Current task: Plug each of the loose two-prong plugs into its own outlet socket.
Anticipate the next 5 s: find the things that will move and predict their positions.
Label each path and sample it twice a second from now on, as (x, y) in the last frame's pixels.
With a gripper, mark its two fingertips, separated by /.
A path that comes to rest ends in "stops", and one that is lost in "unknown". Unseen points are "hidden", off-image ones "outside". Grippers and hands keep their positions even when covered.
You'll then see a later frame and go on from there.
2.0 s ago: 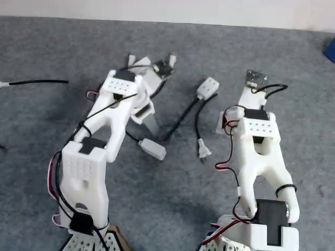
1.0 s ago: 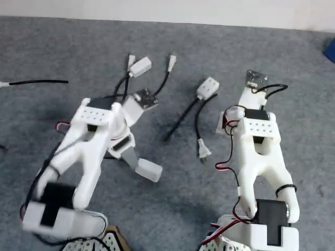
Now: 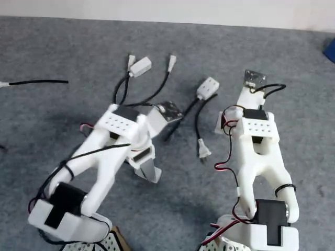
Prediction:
white outlet socket with black cord: (127, 166) (133, 154) stops
left gripper: (156, 181)/(152, 182) (163, 167)/(159, 168) (165, 152)/(161, 153) (149, 142)/(146, 145) (140, 140)/(138, 143) (140, 137)/(139, 140) (139, 135)/(137, 138) (140, 135)/(138, 139) (143, 138)/(142, 141) stops
right gripper: (229, 141)/(240, 143) (229, 141)/(240, 143) (220, 143)/(232, 144) (201, 147)/(213, 145) (190, 148)/(201, 145) (194, 147)/(205, 144) (198, 152)/(209, 148) (199, 155)/(210, 151) (199, 157)/(210, 153) (199, 156)/(209, 152) (198, 155)/(208, 151)

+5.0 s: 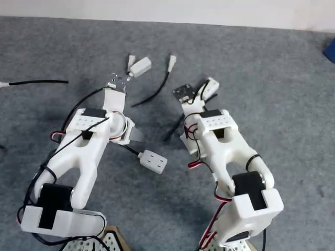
white two-prong plug with black cord: (202, 131) (201, 128) (199, 126) (198, 127) (198, 127) (200, 127) (191, 112) (180, 93) (172, 88) (167, 93) (166, 96)
left gripper: (144, 138)/(142, 141) (144, 138)/(142, 141) (144, 138)/(142, 141) (144, 138)/(142, 141) (144, 138)/(142, 141) (144, 138)/(142, 141) (146, 134)/(143, 139) (149, 129)/(144, 137) (152, 130)/(147, 138) (157, 135)/(151, 142) (157, 137)/(151, 144)
right gripper: (198, 155)/(208, 151) (194, 144)/(205, 141) (191, 139)/(202, 138) (190, 144)/(199, 143) (190, 145)/(198, 144) (193, 144)/(200, 143) (181, 132)/(188, 130) (165, 116)/(173, 115) (156, 115)/(165, 113) (152, 122)/(161, 120) (152, 126)/(160, 124)

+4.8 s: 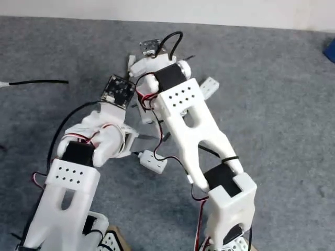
white two-prong plug with black cord: (164, 96) (167, 95) (167, 92) (169, 93) (166, 94) (166, 100) (167, 108) (169, 109) (170, 116) (158, 126) (143, 130)
left gripper: (159, 139)/(153, 145) (153, 134)/(149, 142) (158, 140)/(153, 147) (153, 137)/(148, 145) (155, 142)/(149, 149) (150, 139)/(146, 146) (148, 139)/(145, 145) (142, 140)/(139, 146) (124, 139)/(121, 146) (102, 145)/(99, 151) (84, 153)/(81, 158)
right gripper: (150, 127)/(158, 124) (155, 125)/(163, 122) (148, 122)/(157, 121) (151, 125)/(159, 124) (149, 126)/(157, 124) (147, 129)/(155, 127) (149, 134)/(157, 130) (153, 136)/(161, 133) (156, 143)/(164, 139) (154, 153)/(161, 149) (153, 158)/(158, 152)

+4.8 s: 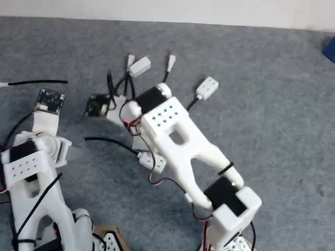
white outlet socket with black cord: (133, 153) (133, 153) (133, 153) (133, 153) (133, 153) (133, 153) (134, 152) (136, 146) (141, 146) stops
white two-prong plug with black cord: (146, 126) (138, 135) (136, 137) (136, 134) (137, 135) (138, 138) (138, 140) (140, 134) (135, 135) (134, 135) (118, 156)
left gripper: (86, 152)/(84, 157) (81, 154)/(78, 159) (80, 156)/(78, 162) (79, 158)/(76, 164) (79, 158)/(76, 164) (79, 158)/(76, 164) (79, 158)/(76, 164) (79, 158)/(76, 164) (79, 158)/(76, 164) (79, 159)/(77, 165) (80, 162)/(77, 167)
right gripper: (153, 155)/(158, 150) (153, 162)/(157, 155) (152, 164)/(157, 157) (152, 161)/(157, 154) (152, 161)/(157, 155) (153, 164)/(157, 157) (153, 166)/(157, 159) (152, 161)/(156, 153) (151, 161)/(155, 153) (147, 159)/(154, 152) (147, 161)/(157, 151)

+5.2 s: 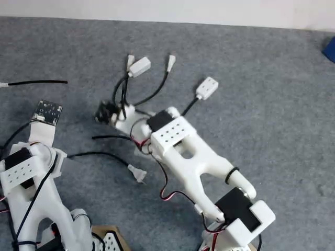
white outlet socket with black cord: (141, 146) (141, 146) (141, 146) (141, 146) (141, 146) (141, 146) (142, 141) (143, 138) stops
white two-prong plug with black cord: (113, 163) (112, 163) (112, 163) (113, 163) (113, 163) (125, 157) (152, 91) (150, 61) (134, 79) (136, 95) (145, 106)
left gripper: (80, 163)/(77, 168) (74, 162)/(71, 168) (66, 160)/(64, 166) (59, 159)/(57, 165) (54, 160)/(52, 166) (49, 162)/(47, 168) (96, 137)/(93, 146) (137, 129)/(133, 140) (146, 136)/(143, 145) (145, 136)/(142, 146) (142, 138)/(139, 147)
right gripper: (147, 161)/(158, 151) (136, 173)/(147, 164) (133, 177)/(143, 167) (130, 180)/(141, 170) (131, 179)/(140, 171) (142, 173)/(148, 167) (159, 118)/(167, 116) (152, 95)/(161, 95) (141, 113)/(150, 112) (145, 128)/(154, 126) (154, 139)/(162, 135)

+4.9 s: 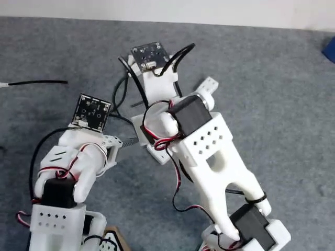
white two-prong plug with black cord: (145, 105) (145, 113) (146, 122) (147, 134) (148, 147) (147, 151) (143, 154) (139, 157) (136, 159) (138, 163) (148, 158)
left gripper: (144, 138)/(141, 147) (129, 139)/(125, 148) (113, 140)/(109, 149) (99, 143)/(95, 152) (89, 147)/(86, 155) stops
right gripper: (153, 139)/(162, 135) (158, 140)/(164, 135) (162, 141)/(167, 135) (166, 143)/(168, 135) (169, 146)/(168, 138) (167, 147)/(165, 140) (165, 147)/(161, 140) (162, 148)/(158, 141) (160, 152)/(158, 144) (162, 154)/(159, 146) (170, 153)/(168, 145)

